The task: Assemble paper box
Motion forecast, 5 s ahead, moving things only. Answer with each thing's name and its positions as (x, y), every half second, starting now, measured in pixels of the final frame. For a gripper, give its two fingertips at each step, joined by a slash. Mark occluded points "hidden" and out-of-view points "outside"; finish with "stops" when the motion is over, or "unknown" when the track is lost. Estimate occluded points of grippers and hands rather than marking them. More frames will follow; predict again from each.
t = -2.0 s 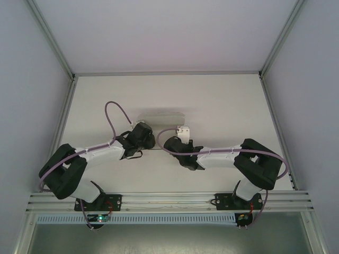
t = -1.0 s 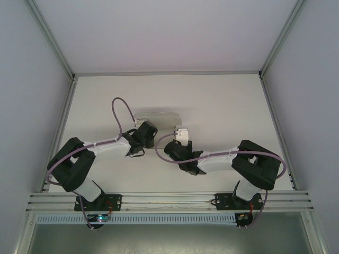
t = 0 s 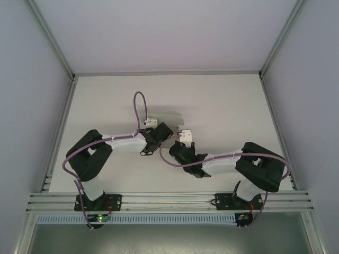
robot's left gripper: (149, 136)/(150, 136) (147, 139)/(151, 139) (147, 137)/(155, 138) (141, 136)/(149, 136) (141, 139)/(145, 138) (139, 135)/(143, 134) (141, 137)/(144, 136) (141, 137)/(145, 135) (143, 136)/(144, 136) (145, 134)/(146, 133) (146, 133)/(148, 133)

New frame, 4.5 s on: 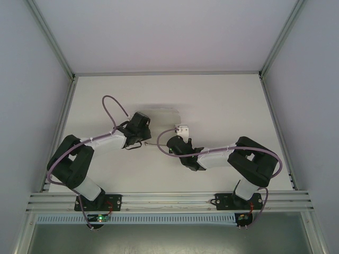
white paper box: (159, 126) (158, 127) (158, 127) (157, 128) (157, 129) (153, 129) (155, 129) (158, 129) (158, 128) (156, 127) (156, 124)
robot's left gripper: (145, 134)/(146, 133) (146, 133)/(148, 133) (144, 135)/(144, 135) (145, 142)/(149, 142) (145, 142)/(146, 142) (140, 143)/(141, 143) (138, 140)/(146, 139) (140, 138)/(153, 136) (140, 141)/(147, 140) (144, 140)/(144, 139) (138, 133)/(139, 133)

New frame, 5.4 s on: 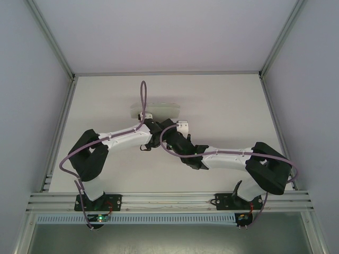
white paper box: (156, 123) (159, 123) (161, 125) (162, 128) (161, 128) (161, 128) (161, 129) (163, 129) (165, 130) (164, 130) (159, 129)
robot's left gripper: (137, 132)/(138, 132) (138, 133)/(139, 133) (142, 134)/(142, 134) (146, 139)/(147, 139) (144, 140)/(150, 140) (141, 135)/(154, 134) (126, 134)/(146, 131) (123, 136)/(141, 132) (122, 138)/(140, 135) (119, 138)/(138, 133) (113, 138)/(130, 133)
robot's right gripper: (174, 132)/(174, 132) (173, 133)/(173, 133) (176, 134)/(176, 134) (176, 139)/(179, 139) (173, 140)/(180, 139) (170, 135)/(180, 134) (176, 131)/(194, 131) (172, 136)/(181, 136) (176, 139)/(178, 140) (178, 137)/(178, 137) (179, 122)/(180, 122)

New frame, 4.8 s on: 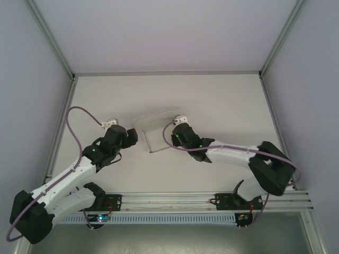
white paper box: (160, 129) (157, 130) (153, 130) (150, 131) (160, 130) (170, 129) (171, 130) (169, 132) stops
robot's left gripper: (114, 138)/(132, 132) (114, 138)/(129, 133) (141, 132)/(154, 130) (138, 133)/(152, 130) (135, 135)/(150, 133) (117, 136)/(132, 131) (117, 141)/(134, 135) (122, 140)/(139, 137) (139, 122)/(156, 124) (151, 119)/(157, 121) (155, 122)/(155, 122)
robot's right gripper: (175, 130)/(176, 129) (178, 125)/(178, 124) (157, 130)/(157, 129) (153, 124)/(154, 124) (156, 125)/(156, 125) (184, 127)/(185, 127) (183, 139)/(184, 139) (175, 138)/(187, 136) (180, 123)/(196, 118) (180, 127)/(188, 122) (186, 123)/(186, 123)

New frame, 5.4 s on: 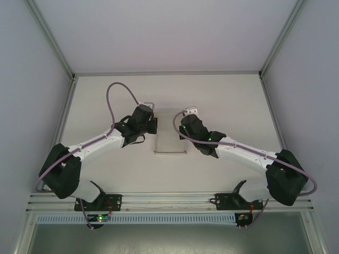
white paper box: (170, 132) (171, 132) (172, 134) (173, 135) (172, 140) (169, 145) (167, 148) (166, 148) stops
robot's left gripper: (155, 122)/(155, 122) (157, 123)/(157, 123) (158, 126)/(158, 126) (158, 129)/(158, 129) (158, 137)/(165, 138) (142, 144)/(159, 144) (137, 140)/(154, 133) (143, 149)/(156, 142) (147, 150)/(156, 145) stops
robot's right gripper: (184, 122)/(184, 122) (185, 125)/(185, 125) (184, 129)/(185, 129) (185, 132)/(185, 132) (186, 138)/(186, 138) (183, 142)/(183, 142) (182, 144)/(182, 144) (180, 150)/(182, 149) (180, 158)/(190, 156) (186, 152)/(202, 149) (175, 145)/(185, 145)

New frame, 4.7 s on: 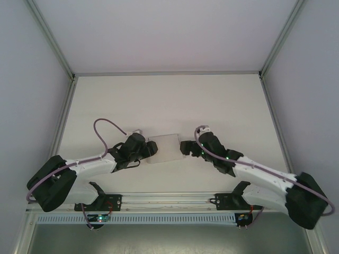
white paper box: (165, 148) (164, 147) (164, 147) (162, 150) (155, 151) (154, 150) (160, 144) (174, 138) (180, 138) (179, 139) (174, 141)
robot's left gripper: (146, 150)/(156, 147) (146, 151)/(156, 147) (147, 148)/(154, 145) (147, 147)/(147, 147) (140, 150)/(140, 150) (137, 149)/(137, 149) (132, 146)/(143, 140) (155, 136)/(167, 152) (166, 137)/(172, 157) (171, 139)/(174, 150) (173, 143)/(174, 150)
robot's right gripper: (182, 142)/(197, 142) (174, 142)/(179, 142) (174, 143)/(180, 143) (173, 139)/(185, 140) (168, 144)/(178, 147) (160, 143)/(166, 145) (163, 139)/(166, 140) (184, 135)/(187, 139) (189, 136)/(192, 142) (185, 137)/(188, 143) (185, 130)/(193, 144)

